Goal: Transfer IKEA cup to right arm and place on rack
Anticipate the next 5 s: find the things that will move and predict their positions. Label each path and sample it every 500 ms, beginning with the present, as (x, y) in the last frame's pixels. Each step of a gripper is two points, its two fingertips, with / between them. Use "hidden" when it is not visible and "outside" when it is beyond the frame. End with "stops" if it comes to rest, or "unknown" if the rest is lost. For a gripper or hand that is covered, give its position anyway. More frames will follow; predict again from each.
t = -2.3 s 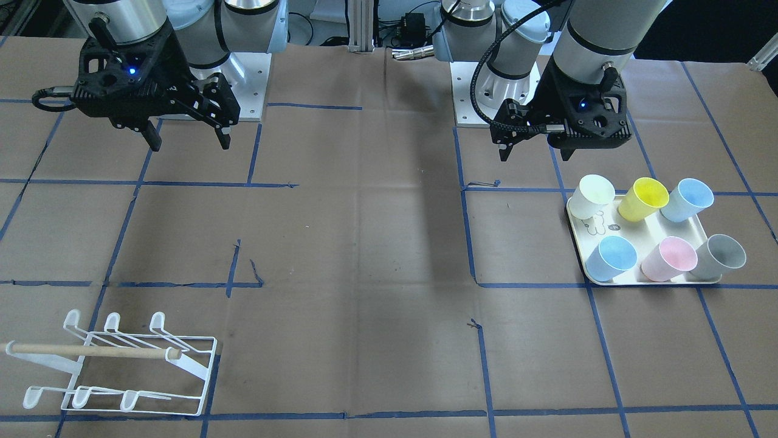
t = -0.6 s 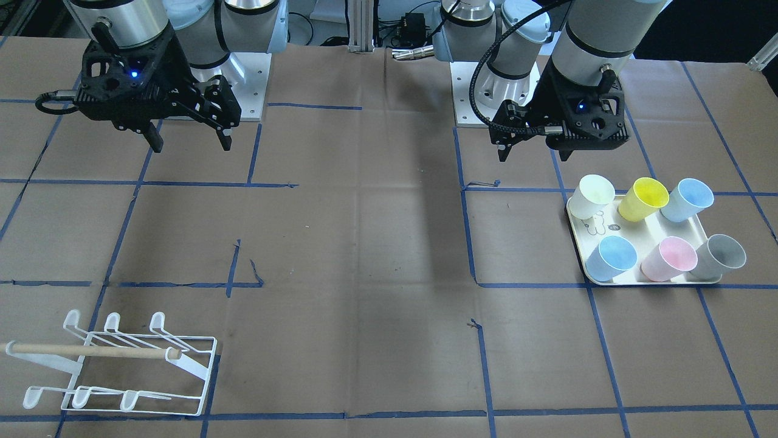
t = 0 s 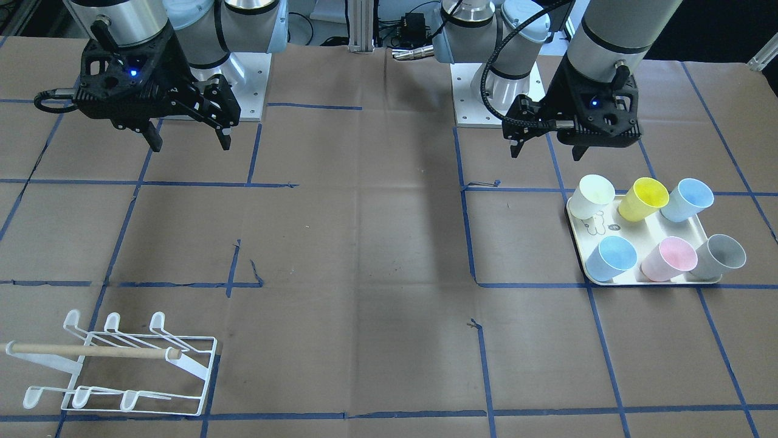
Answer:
light blue cup: (611, 258) (611, 258) (611, 258) (611, 258) (611, 258) (611, 258) (611, 258) (611, 258) (620, 251) (630, 243) (641, 235)
robot's left gripper: (576, 156)/(520, 153) (636, 160)/(582, 156) (658, 175)/(606, 170) (641, 193)/(593, 189) (621, 215)/(576, 213) (615, 236)/(573, 236) (615, 253)/(574, 252) (609, 255)/(580, 255) (600, 252)/(599, 252) (614, 235)/(612, 235) (633, 223)/(632, 223)
robot's right gripper: (225, 146)/(163, 147) (225, 145)/(162, 147) (225, 143)/(163, 145) (225, 147)/(163, 148) (228, 154)/(166, 156) (229, 172)/(167, 175) (259, 222)/(201, 228) (297, 209)/(250, 218) (299, 208)/(258, 224) (307, 194)/(280, 213) (309, 151)/(298, 184)

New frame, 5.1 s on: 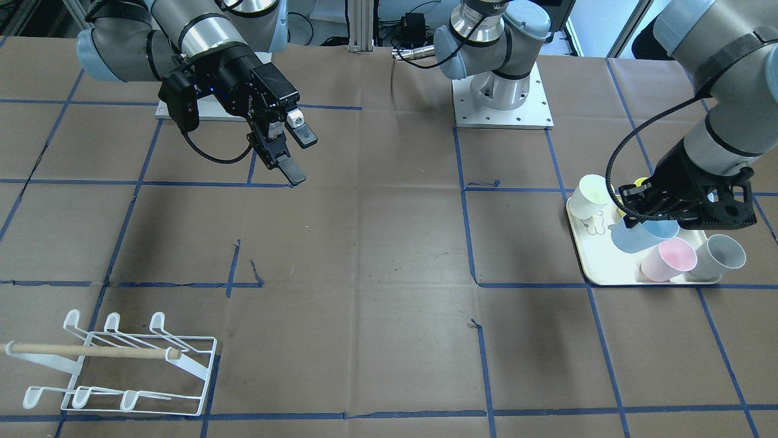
light blue cup: (643, 234) (587, 248) (531, 262) (470, 260) (408, 250) (390, 232) (378, 219) stops
robot's left gripper: (628, 223)/(627, 223) (571, 222)/(570, 222) (513, 238)/(511, 237) (447, 243)/(445, 242) (392, 218)/(391, 217) (372, 195)/(371, 194) stops
robot's right gripper: (309, 147)/(300, 180) (309, 138)/(302, 174) (307, 136)/(301, 173) (308, 139)/(302, 174) (306, 148)/(301, 180) (302, 152)/(298, 182) (302, 175)/(305, 190) (326, 185)/(325, 191) (347, 202)/(341, 204) (361, 225)/(353, 223) (375, 238)/(365, 234)

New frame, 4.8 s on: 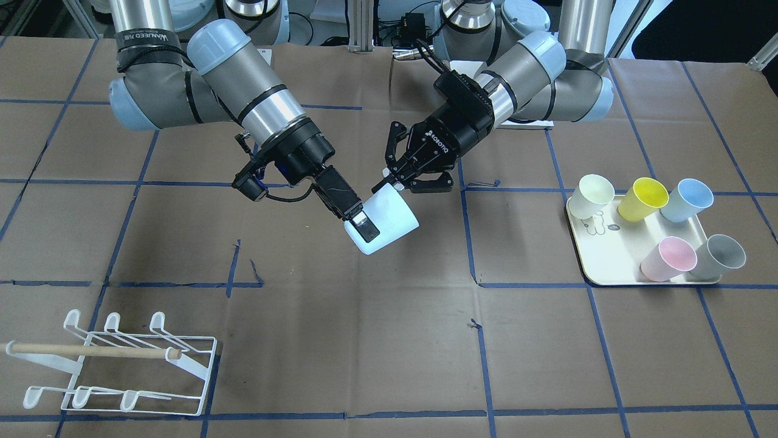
light blue cup: (382, 220) (383, 220) (383, 219) (384, 219) (385, 216) (356, 227) (290, 256) (224, 284) (147, 327) (79, 373) (91, 386)
robot's left gripper: (375, 196)/(374, 195) (375, 196)/(374, 195) (375, 195)/(374, 194) (376, 196)/(374, 194) (399, 209)/(367, 173) (452, 213)/(406, 170) (528, 241)/(478, 210) (565, 263)/(512, 257) (572, 189)/(516, 189) (569, 133)/(514, 133) (599, 112)/(549, 114)
robot's right gripper: (372, 236)/(363, 232) (379, 240)/(369, 235) (382, 241)/(373, 237) (385, 239)/(377, 236) (385, 239)/(377, 236) (384, 241)/(375, 238) (354, 256)/(346, 256) (247, 302)/(230, 304) (145, 337)/(107, 339) (79, 396)/(24, 397) (85, 421)/(32, 422)

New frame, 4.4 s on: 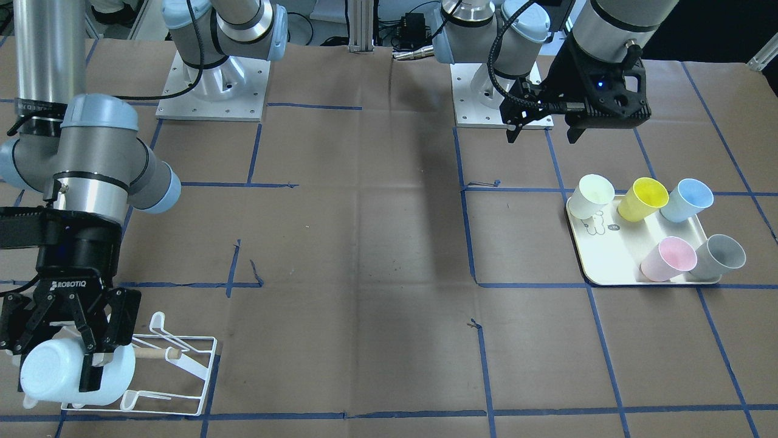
light blue cup: (77, 371) (89, 384) (101, 397) (113, 407) (124, 406) (134, 404) (141, 403) stops
white cup: (592, 197) (592, 197) (592, 197) (592, 197) (592, 197) (592, 197) (594, 197) (603, 195) (611, 193) (600, 203) (567, 227)
robot's left gripper: (568, 140)/(513, 139) (594, 115)/(542, 117) (620, 102)/(576, 103) (625, 129)/(583, 130) (609, 168)/(571, 169) (600, 185)/(563, 186) (594, 191)/(558, 191) (582, 192)/(571, 192) (590, 190)/(589, 190) (615, 181)/(613, 181) (622, 206)/(620, 205)
robot's right gripper: (87, 388)/(34, 390) (82, 418)/(28, 419) (107, 425)/(56, 426) (129, 426)/(81, 427) (139, 417)/(72, 419) (134, 397)/(57, 403) (136, 319)/(52, 330) (196, 230)/(136, 254) (253, 187)/(226, 221) (254, 182)/(249, 213) (252, 184)/(251, 213)

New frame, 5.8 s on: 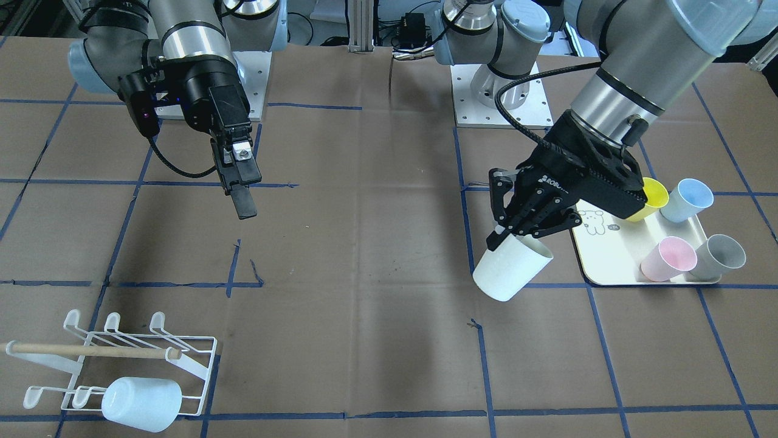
white cup: (512, 266) (466, 260) (420, 254) (374, 248) (368, 241) (368, 239) (368, 238) stops
robot's left gripper: (485, 248)/(483, 247) (441, 246)/(439, 244) (395, 243)/(394, 242) (358, 229)/(357, 228) (356, 224)/(355, 223) (357, 221)/(356, 219) (357, 220)/(355, 219) (357, 220)/(355, 218) (357, 220)/(355, 218) (357, 219)/(355, 217) (375, 230)/(348, 202)
robot's right gripper: (251, 186)/(249, 216) (256, 192)/(261, 214) (264, 189)/(273, 209) (298, 187)/(302, 203) (309, 199)/(311, 209) (325, 222)/(323, 227) (345, 244)/(340, 246) (359, 254)/(351, 254) (365, 257)/(357, 257) stops

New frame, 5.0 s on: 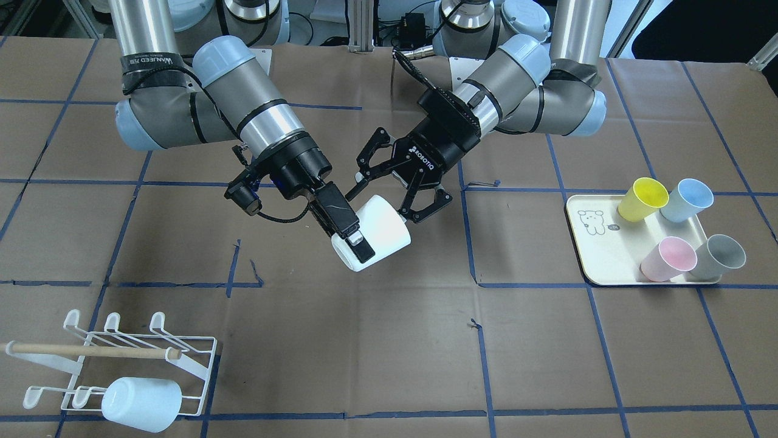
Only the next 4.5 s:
white cup: (372, 232) (356, 244) (315, 264) (214, 306) (110, 346) (61, 368) (13, 391) (9, 401) (27, 400) (48, 392)
robot's left gripper: (374, 229)/(348, 203) (412, 230)/(367, 186) (495, 225)/(445, 195) (557, 218)/(508, 213) (572, 158)/(522, 161) (570, 131)/(517, 134) (566, 138)/(512, 140) (564, 150)/(511, 152) (566, 162)/(512, 164) (566, 170)/(512, 172)
robot's right gripper: (368, 257)/(361, 257) (366, 257)/(360, 259) (315, 286)/(311, 289) (208, 328)/(194, 333) (108, 369)/(75, 364) (17, 407)/outside outside outside (10, 419)/outside (23, 417)/outside

